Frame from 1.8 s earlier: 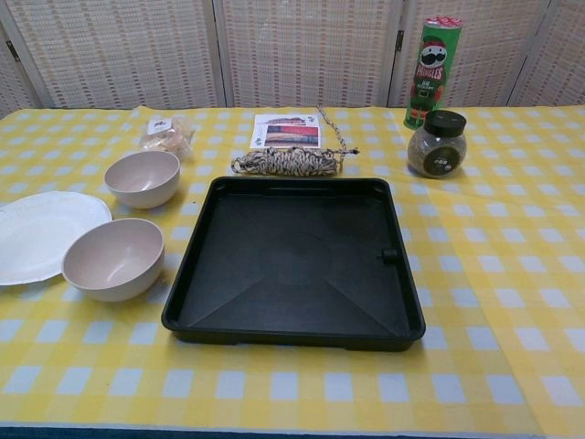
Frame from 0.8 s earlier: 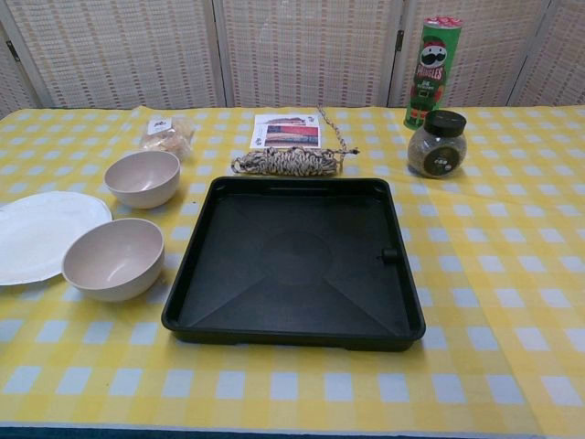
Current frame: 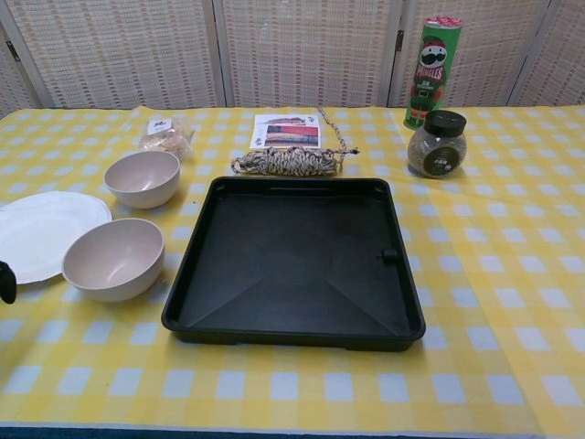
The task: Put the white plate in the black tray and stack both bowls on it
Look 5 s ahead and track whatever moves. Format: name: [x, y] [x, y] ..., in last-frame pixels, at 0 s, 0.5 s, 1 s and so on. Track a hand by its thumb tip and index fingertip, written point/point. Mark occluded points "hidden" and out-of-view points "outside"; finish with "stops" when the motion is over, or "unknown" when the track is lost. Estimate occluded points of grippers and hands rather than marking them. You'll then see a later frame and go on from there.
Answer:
white paper plate: [32, 238] [32, 238] [32, 238] [32, 238] [32, 238] [33, 237] [35, 230] [25, 202] [46, 171] [163, 190] [252, 217]
left robot hand: [0, 334]/[10, 302] [0, 309]/[15, 271] [2, 289]/[16, 255] [1, 285]/[9, 258] [2, 287]/[8, 260] [4, 283]/[8, 258] [3, 267]/[3, 254] outside outside outside [214, 242]/[220, 231]

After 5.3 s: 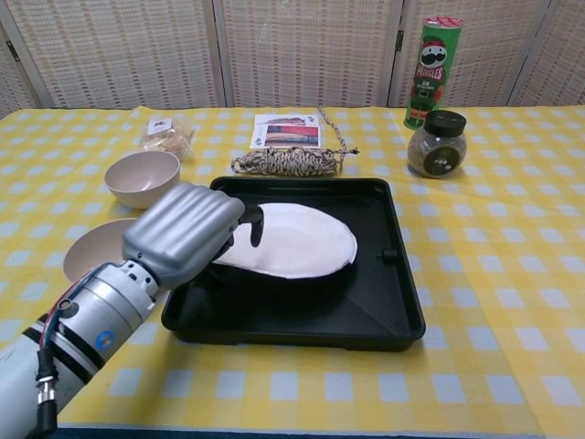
white paper plate: [280, 241] [283, 253] stops
beige bowl: [114, 260] [114, 260] [114, 260] [114, 259] [117, 251] [132, 230] [178, 215] [267, 225] [296, 229] [300, 234] [300, 234]
left robot hand: [239, 262]/[255, 245] [256, 297]/[292, 219] [186, 280]/[199, 250] [133, 287]/[146, 259] [116, 286]/[125, 259] [112, 266]/[113, 255] [152, 254]/[153, 244] [240, 259]/[243, 249] [266, 255]/[272, 239] [259, 237]/[285, 184] [169, 194]/[183, 167]

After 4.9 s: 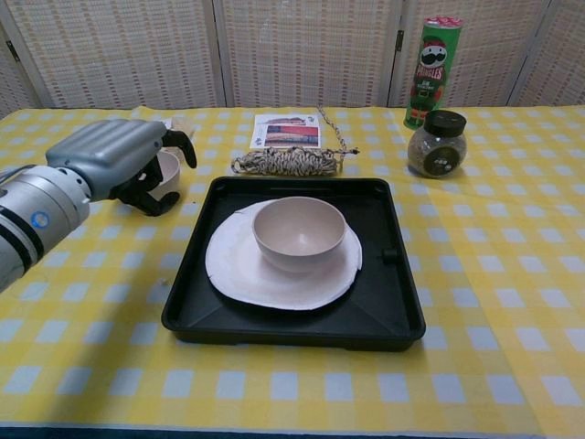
beige bowl: [143, 179] [143, 179] [144, 178] [156, 173] [178, 165] [218, 169] [271, 195] [292, 211] [299, 222] stops
left robot hand: [177, 195]/[194, 166] [143, 194]/[150, 173] [138, 198]/[141, 185] [145, 188]/[147, 182] [158, 177]/[161, 169] [190, 186]/[192, 178] [245, 214]/[248, 206] [269, 230]/[271, 222] [278, 235]/[290, 228] [253, 250]/[286, 149] [42, 253]/[79, 141]

